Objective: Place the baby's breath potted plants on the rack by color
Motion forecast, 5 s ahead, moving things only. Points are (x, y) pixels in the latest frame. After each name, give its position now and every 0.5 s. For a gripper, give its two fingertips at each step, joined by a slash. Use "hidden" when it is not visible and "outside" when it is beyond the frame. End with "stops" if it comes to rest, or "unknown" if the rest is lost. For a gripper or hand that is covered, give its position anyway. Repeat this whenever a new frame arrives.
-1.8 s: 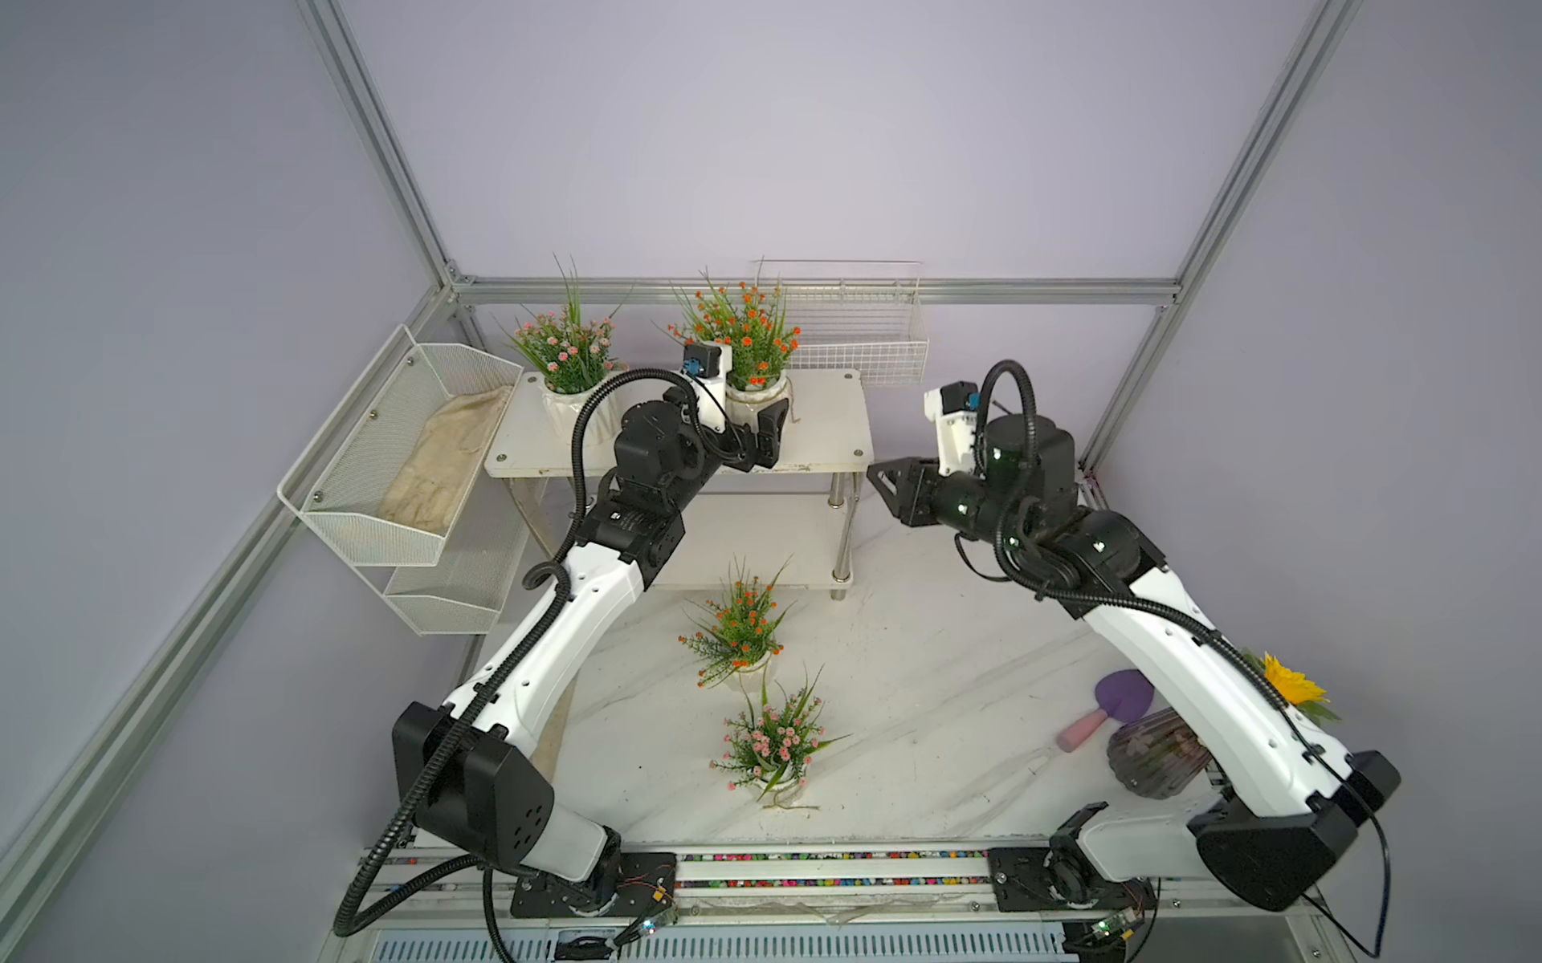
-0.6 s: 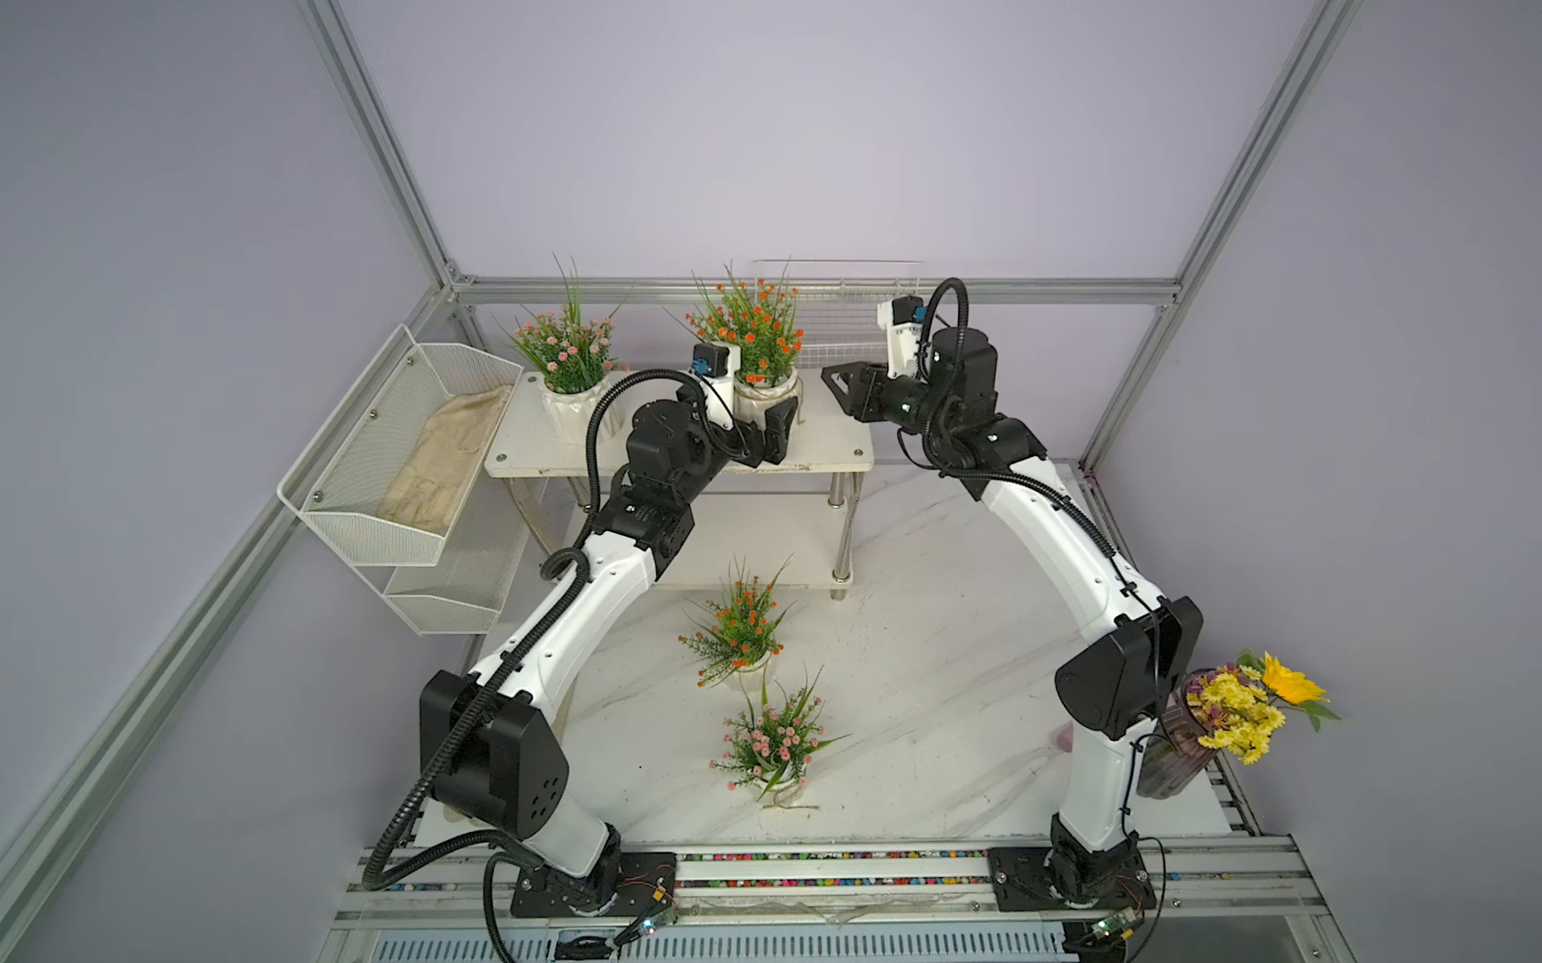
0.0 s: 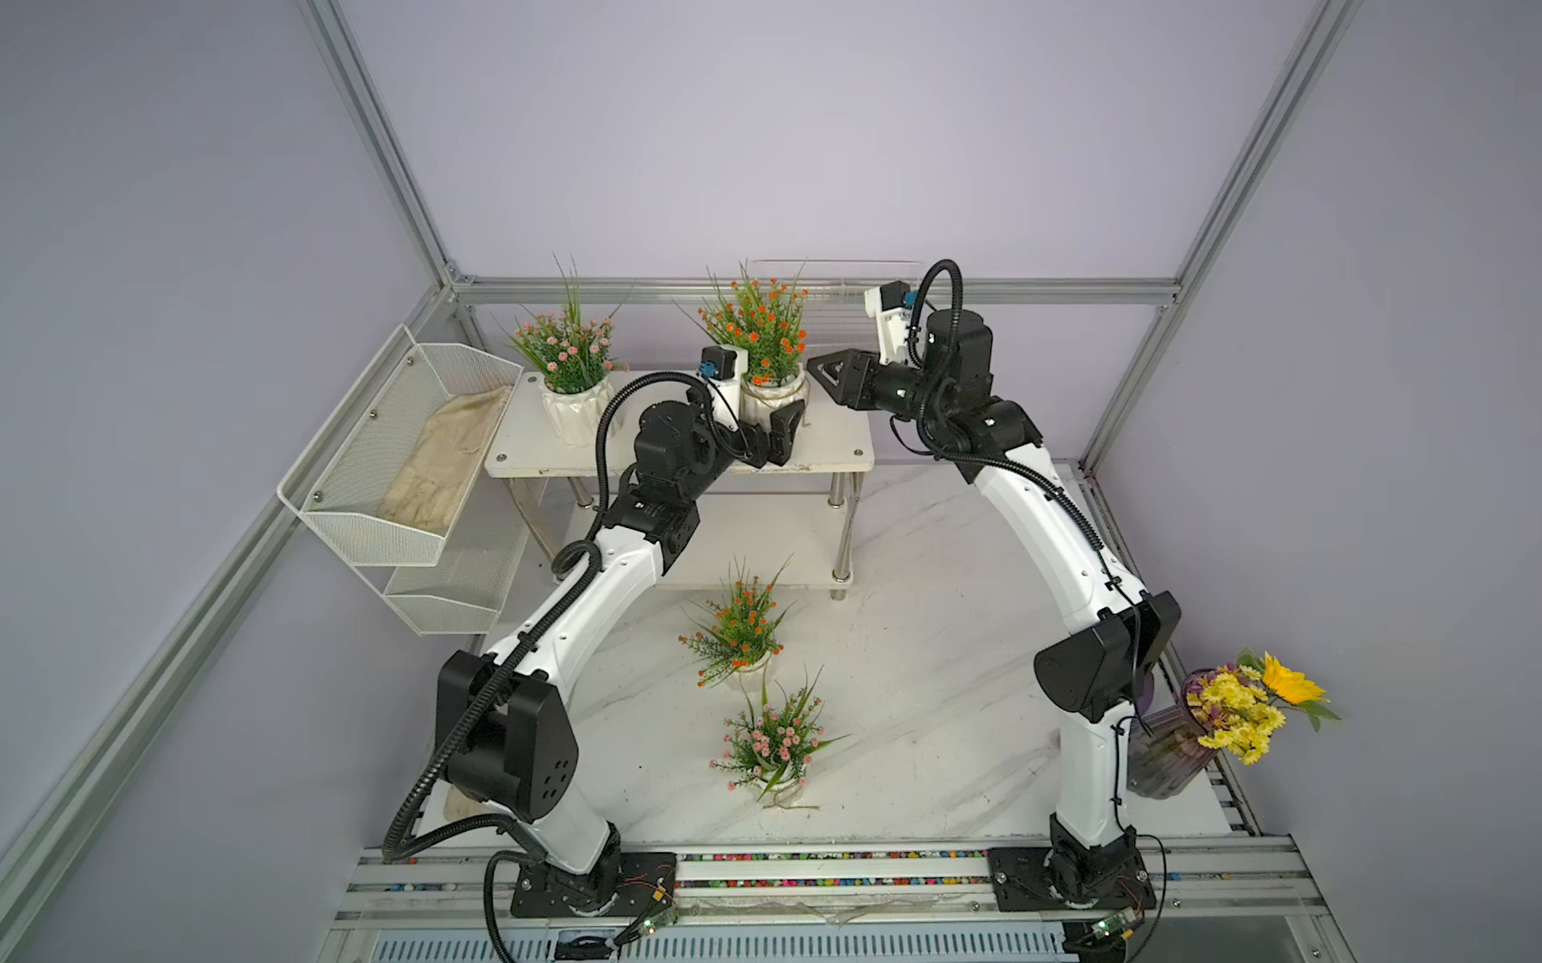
orange-flowered potted plant: (764, 351) (765, 351) (766, 351) (763, 351) (760, 351) (745, 365) (700, 434) (652, 538) (636, 568) (624, 546) (612, 515)
robot's left gripper: (743, 381)/(803, 403) (749, 380)/(807, 404) (752, 380)/(808, 404) (755, 377)/(806, 399) (754, 377)/(806, 400) (737, 387)/(792, 409) (695, 446)/(758, 472) (648, 561)/(712, 573) (626, 606)/(688, 601) (604, 588)/(663, 573) (606, 552)/(659, 538)
robot's right gripper: (807, 363)/(823, 364) (804, 362)/(820, 364) (801, 363)/(815, 365) (797, 383)/(808, 384) (807, 391)/(818, 393) (845, 393)/(858, 394) (867, 400)/(881, 401) (889, 408)/(904, 408) (905, 413)/(921, 412) (918, 425)/(934, 424) (919, 426)/(936, 425)

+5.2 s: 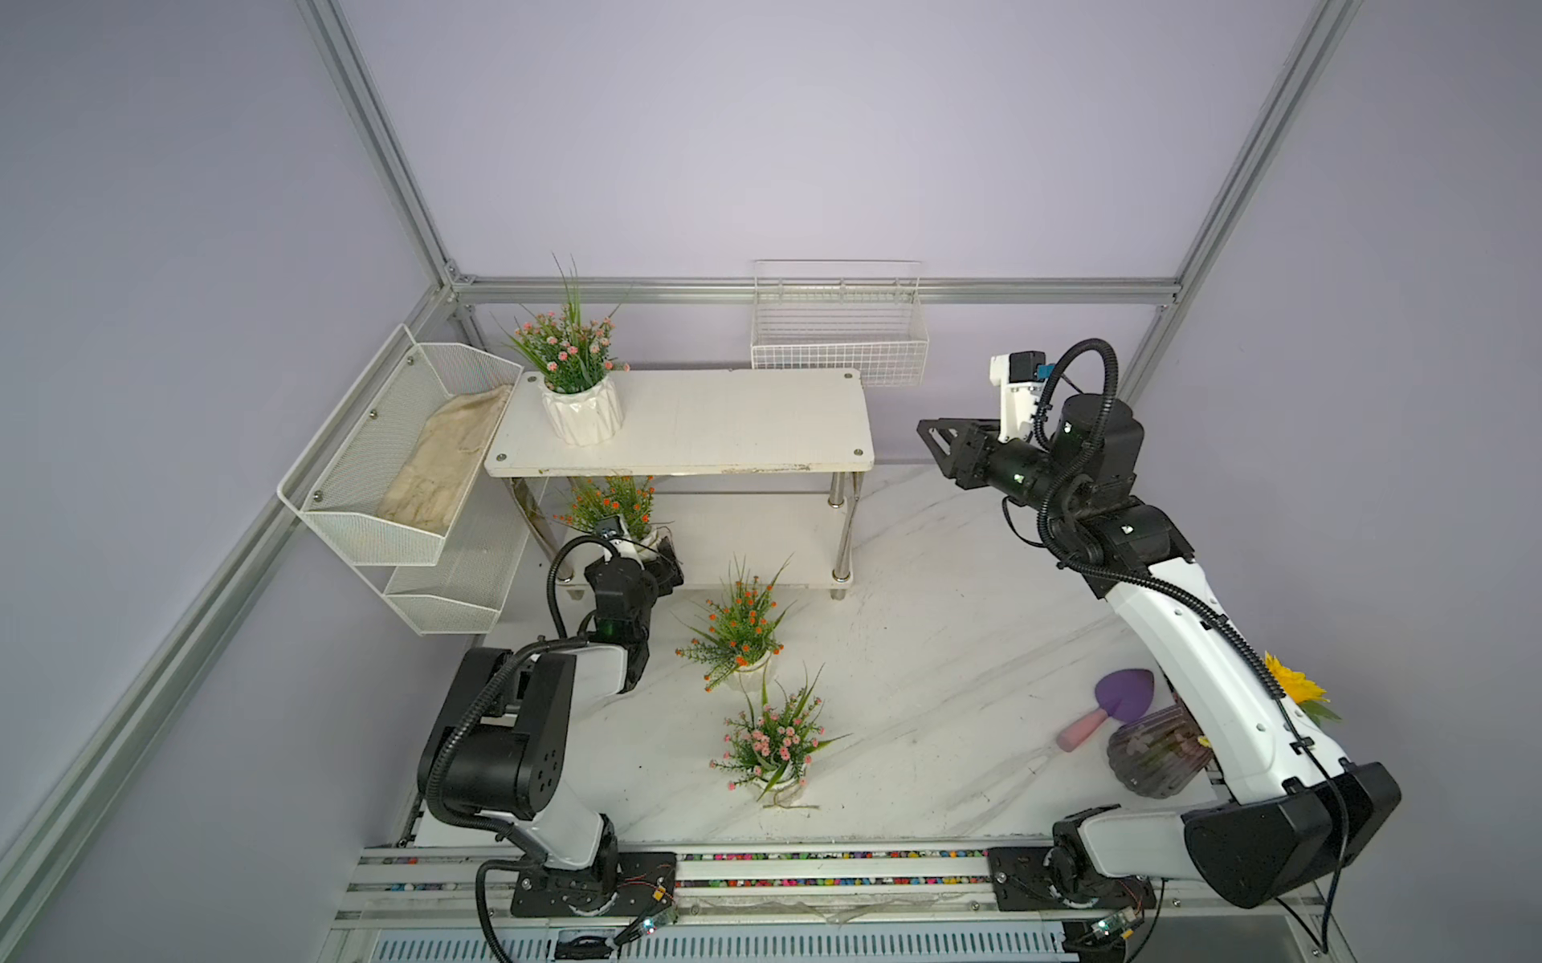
robot's left gripper: (612, 553)/(665, 541) (613, 532)/(664, 519) (597, 536)/(647, 518) (595, 534)/(645, 515) (595, 534)/(645, 515) (605, 514)/(656, 499) (606, 514)/(660, 501) (599, 510)/(656, 494) (599, 529)/(658, 512) (610, 560)/(669, 541) (609, 588)/(671, 569)
robot's right gripper: (920, 425)/(937, 425) (926, 434)/(943, 433) (934, 435)/(953, 433) (941, 433)/(960, 431) (944, 431)/(963, 430) (953, 429)/(973, 427) (953, 429)/(974, 427) (953, 429)/(975, 427) (949, 437)/(972, 435) (947, 451)/(971, 450) (900, 550)/(919, 551)

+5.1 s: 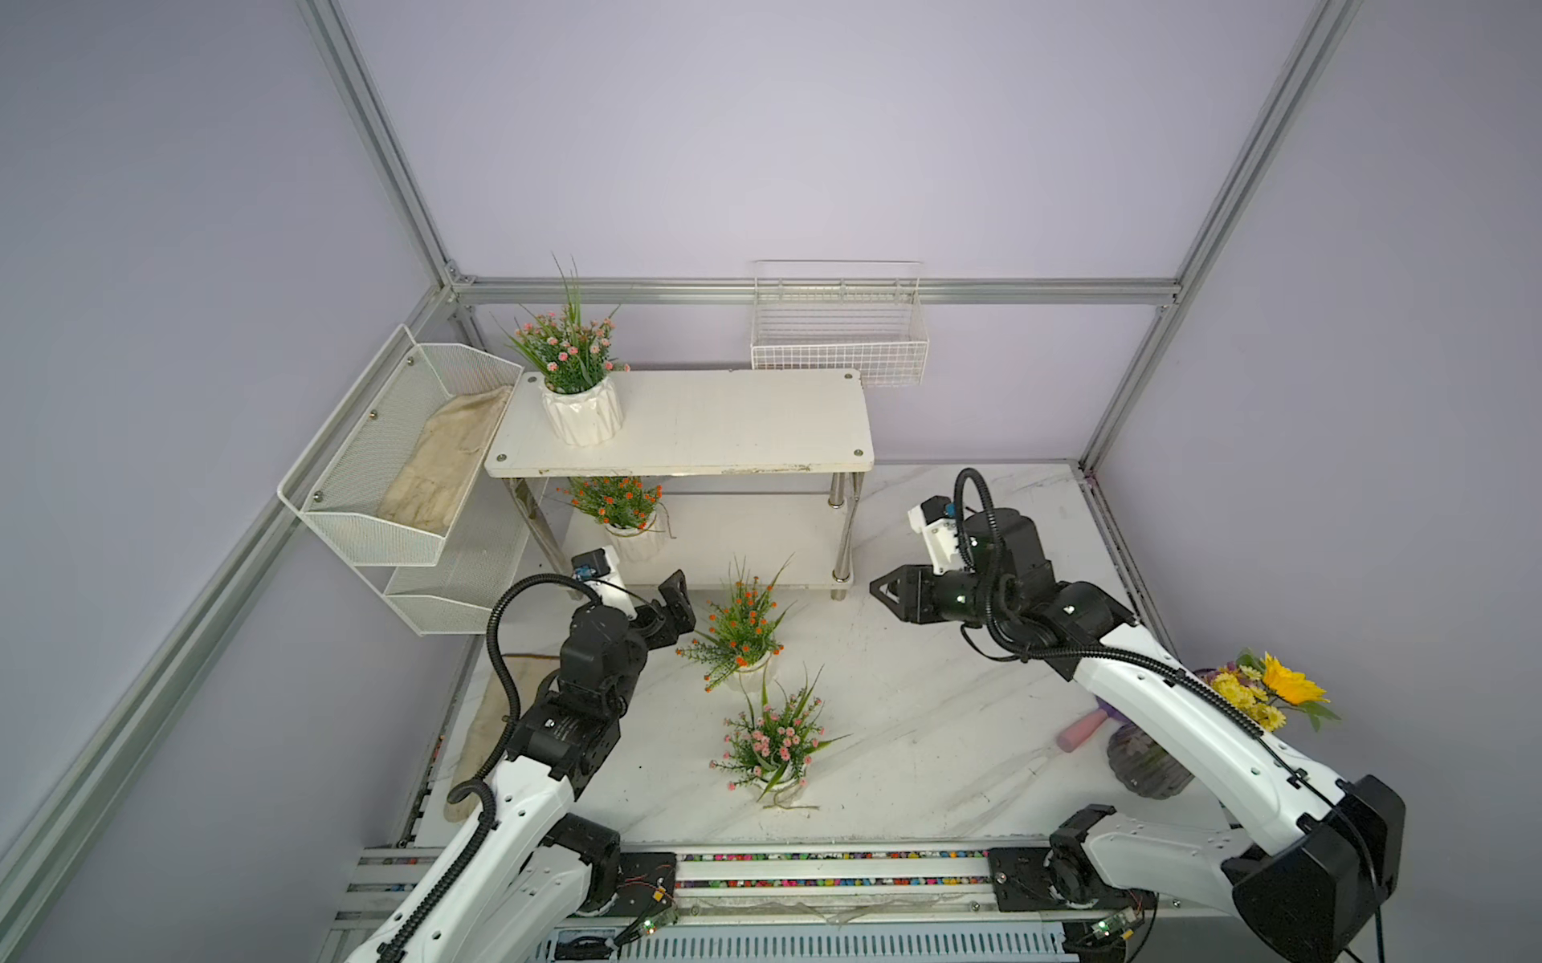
pink-flowered potted plant: (773, 744) (773, 744) (773, 744) (773, 745) (771, 744) (773, 731) (810, 682) (847, 617) (859, 593) stops
robot's left gripper: (621, 590)/(681, 575) (638, 606)/(698, 598) (629, 614)/(690, 606) (625, 618)/(687, 610) (625, 618)/(688, 610) (637, 609)/(703, 608) (652, 594)/(717, 604) (715, 592)/(769, 619) (798, 620)/(840, 675) (832, 603)/(874, 663) (843, 599)/(885, 658)
robot's right gripper: (873, 586)/(891, 585) (834, 704)/(850, 702) (812, 733)/(828, 731) (795, 736)/(811, 733) (793, 744)/(807, 741) (802, 739)/(807, 738) (834, 681)/(839, 680) (873, 622)/(878, 621) (882, 602)/(887, 602) (885, 608)/(890, 608) (877, 619)/(882, 618)

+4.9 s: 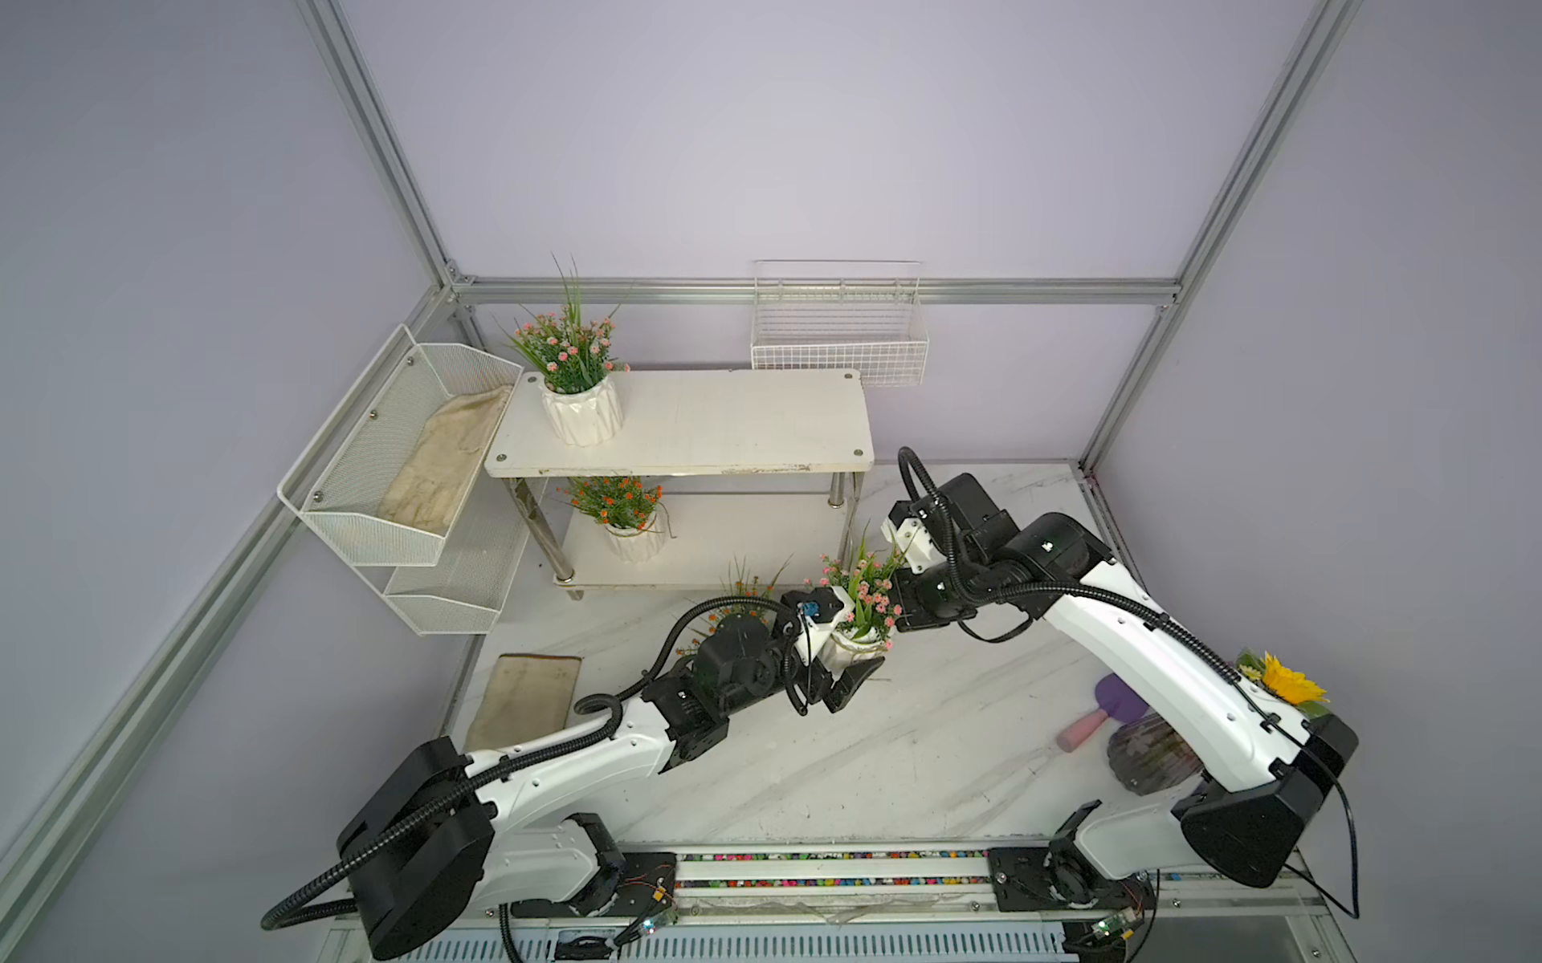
pink-flowered potted plant: (863, 604) (863, 607) (863, 607) (863, 575) (836, 468) (797, 384) (773, 348) (766, 355) stops
robot's left gripper: (839, 602)/(882, 660) (851, 599)/(888, 651) (850, 601)/(888, 653) (834, 582)/(878, 630) (802, 461)/(862, 500) (762, 388)/(823, 410) (742, 370)/(803, 383) (738, 361)/(806, 378) (662, 474)/(735, 497) (676, 597)/(737, 609) (674, 604)/(735, 614)
robot's right gripper: (880, 615)/(885, 615) (874, 620)/(879, 619) (871, 616)/(886, 614) (923, 575)/(944, 575) (947, 588)/(969, 588) (944, 610)/(965, 611) (940, 612)/(961, 612) (918, 609)/(942, 610) (857, 623)/(878, 623) (787, 641)/(805, 639) (753, 633)/(768, 630)

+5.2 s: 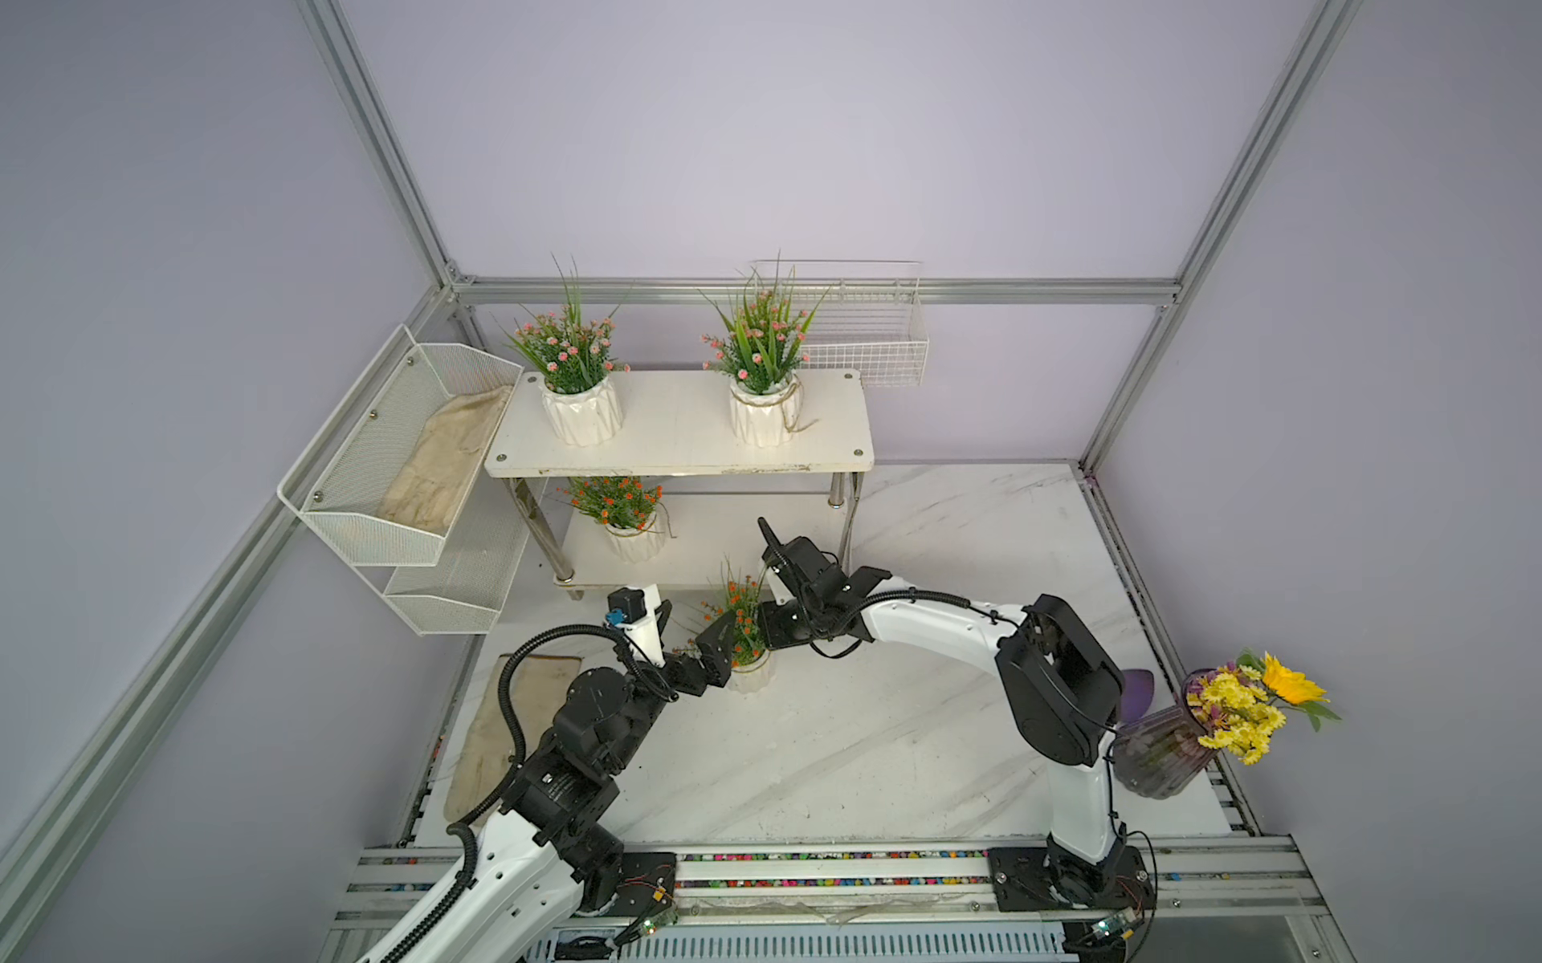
orange-flowered potted plant: (742, 633) (757, 628) (812, 595) (824, 612) (829, 622) (831, 630) (832, 635) (833, 640) (822, 640) (808, 640) (790, 619)
robot's left gripper: (672, 603)/(732, 613) (690, 609)/(749, 626) (752, 645)/(804, 686) (789, 639)/(837, 687) (811, 620)/(859, 670) (817, 617)/(865, 666) (823, 617)/(867, 662) (829, 623)/(869, 664) (830, 633)/(869, 669) (793, 638)/(836, 666) (768, 618)/(813, 642)
robot's right gripper: (753, 636)/(766, 634) (777, 636)/(783, 635) (834, 597)/(841, 596) (846, 623)/(853, 621) (842, 637)/(848, 635) (843, 637)/(850, 635) (849, 636)/(855, 634) (852, 640)/(859, 638) (853, 648)/(860, 646) (842, 623)/(858, 619) (890, 591)/(908, 589)

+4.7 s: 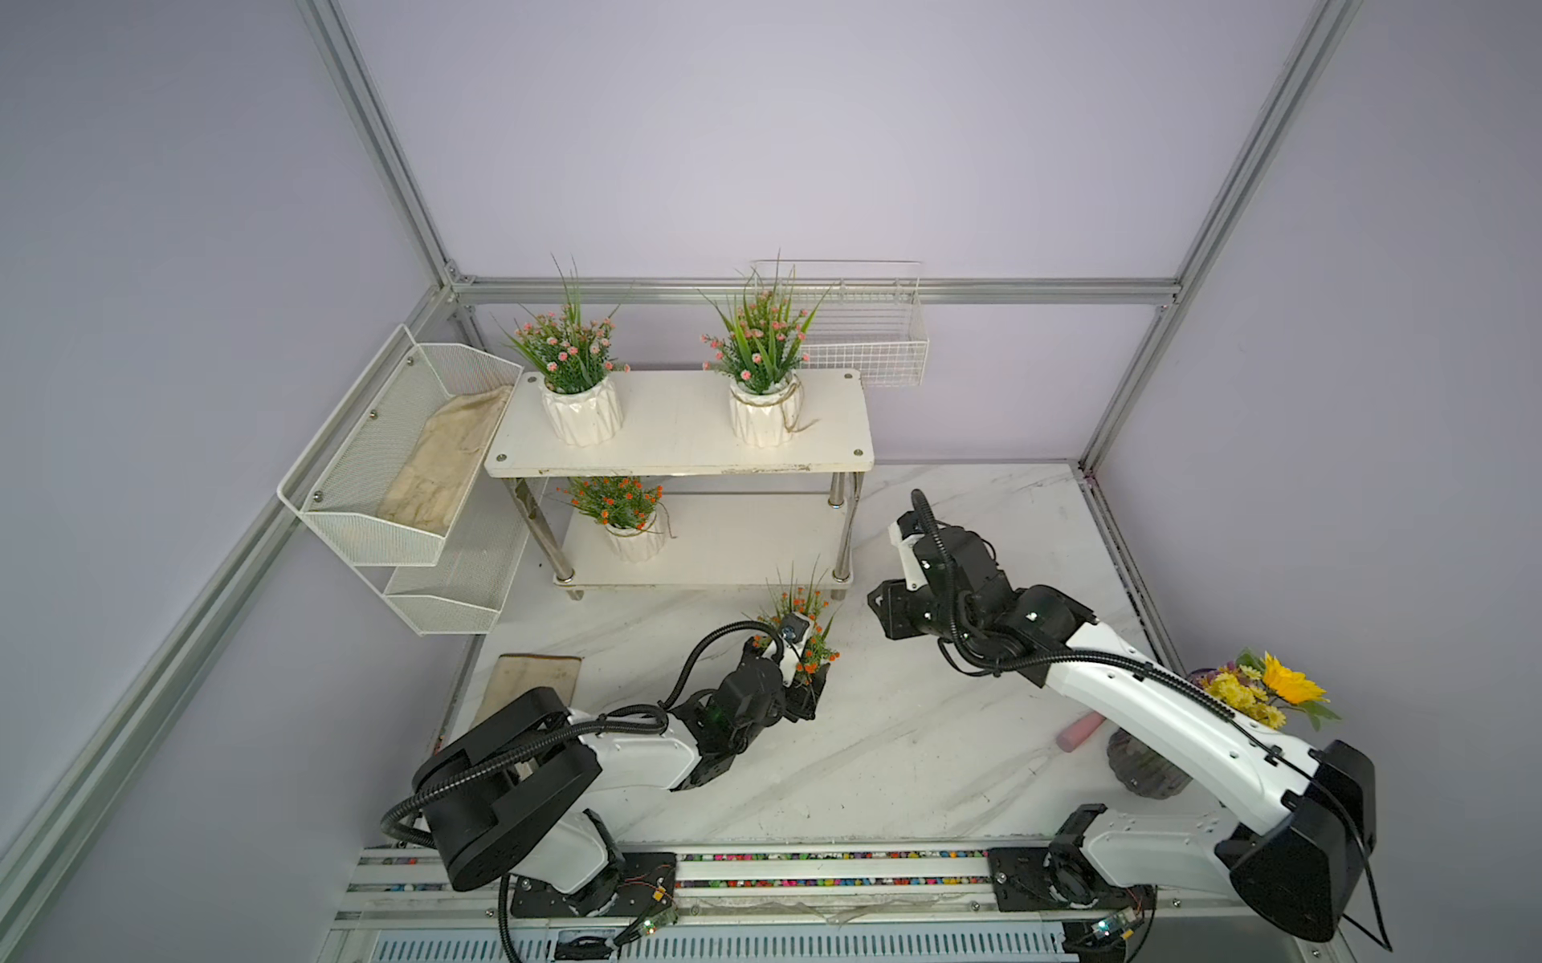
orange-flowered potted plant: (802, 640) (786, 590) (777, 537) (772, 517) stops
robot's left gripper: (781, 638)/(825, 664) (764, 587)/(812, 608) (755, 538)/(801, 554) (752, 506)/(797, 519) (749, 505)/(796, 517) (745, 497)/(800, 512) (718, 549)/(778, 563) (632, 562)/(703, 563) (572, 597)/(636, 588) stops
robot's right gripper: (869, 599)/(886, 597) (893, 596)/(911, 594) (899, 608)/(917, 607) (903, 616)/(921, 616) (900, 621)/(923, 621) (892, 616)/(927, 615) (885, 608)/(934, 608) (945, 556)/(1005, 569) (986, 568)/(1045, 579) (968, 584)/(1022, 587) (970, 573)/(1024, 577)

